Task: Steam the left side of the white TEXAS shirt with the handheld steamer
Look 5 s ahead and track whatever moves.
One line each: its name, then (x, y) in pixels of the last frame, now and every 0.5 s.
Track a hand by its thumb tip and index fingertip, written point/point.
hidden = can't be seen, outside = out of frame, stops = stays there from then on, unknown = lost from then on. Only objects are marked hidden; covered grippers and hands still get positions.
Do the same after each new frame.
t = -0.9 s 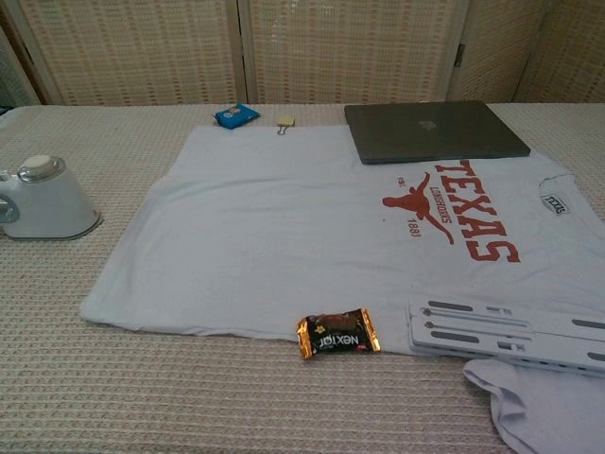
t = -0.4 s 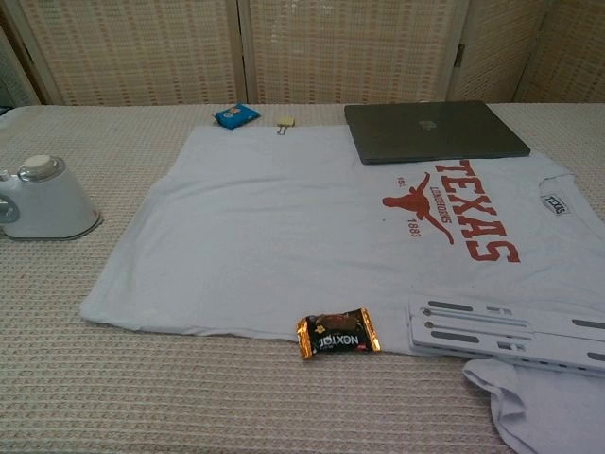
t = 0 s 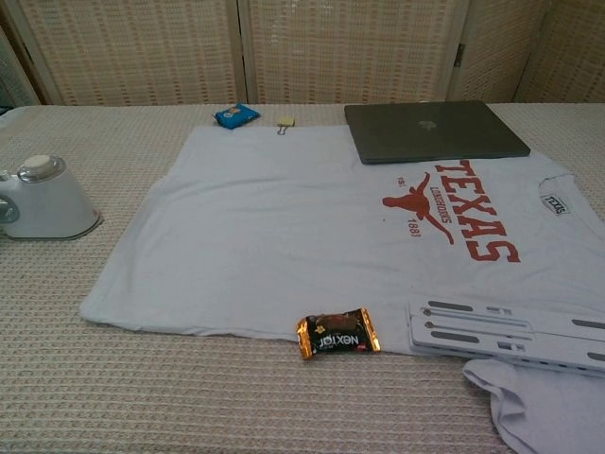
white handheld steamer: (36, 201) (36, 201) (36, 201) (36, 201) (49, 196) (85, 167) (187, 164) (219, 174) (180, 166) (118, 148) (179, 178)
left robot hand: outside outside (0, 210)/(2, 157) (3, 207)/(15, 173) (20, 202)/(17, 168) (54, 172)/(54, 134) (160, 165)/(163, 127) (197, 174)/(196, 141) (161, 170)/(156, 141) (96, 154)/(90, 125) (156, 182)/(157, 148)
right robot hand: outside outside outside outside outside (572, 201)/(494, 184) (525, 241)/(455, 221) (513, 269)/(444, 248) (505, 278)/(439, 258) (509, 281)/(442, 259) (517, 282)/(449, 260)

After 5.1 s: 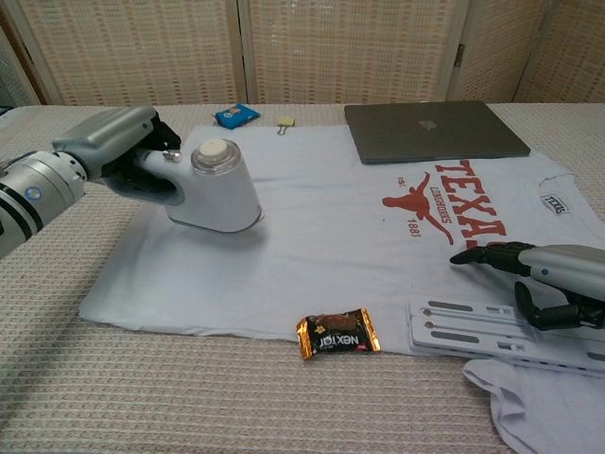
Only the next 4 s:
white handheld steamer: (198, 186) (178, 222) (93, 203) (117, 235) (118, 259) (59, 233) (63, 195) stops
left robot hand: (174, 190)/(177, 154) (150, 221)/(159, 187) (64, 210)/(67, 175) (83, 236)/(93, 198) (84, 262)/(95, 223) (27, 245)/(31, 202) (32, 204)/(32, 167) (39, 206)/(40, 129) outside
right robot hand: (519, 283)/(451, 260) (522, 286)/(453, 263) (520, 286)/(451, 262) (522, 286)/(453, 262) (521, 285)/(453, 262) (520, 283)/(450, 260) (552, 254)/(476, 228) (587, 228)/(528, 178) outside

